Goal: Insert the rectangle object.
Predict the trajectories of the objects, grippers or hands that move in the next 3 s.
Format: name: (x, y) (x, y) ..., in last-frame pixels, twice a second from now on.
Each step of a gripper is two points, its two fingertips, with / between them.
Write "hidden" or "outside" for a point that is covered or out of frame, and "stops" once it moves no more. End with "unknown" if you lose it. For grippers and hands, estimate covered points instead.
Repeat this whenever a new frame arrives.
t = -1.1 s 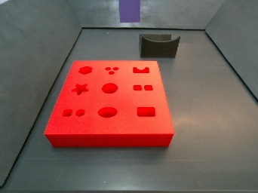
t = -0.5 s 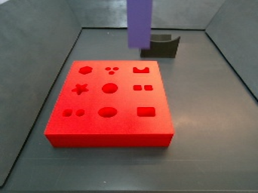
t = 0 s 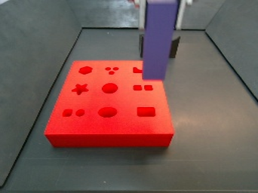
purple rectangular block: (158, 39) (162, 69) (156, 82) (152, 91) (149, 98) (148, 103) (148, 104)
gripper: (173, 25)/(142, 26) (176, 60)/(149, 59) (168, 76)/(144, 74) (163, 85)/(141, 84) (160, 90)/(139, 90) (158, 97)/(138, 96) (156, 99)/(136, 98)

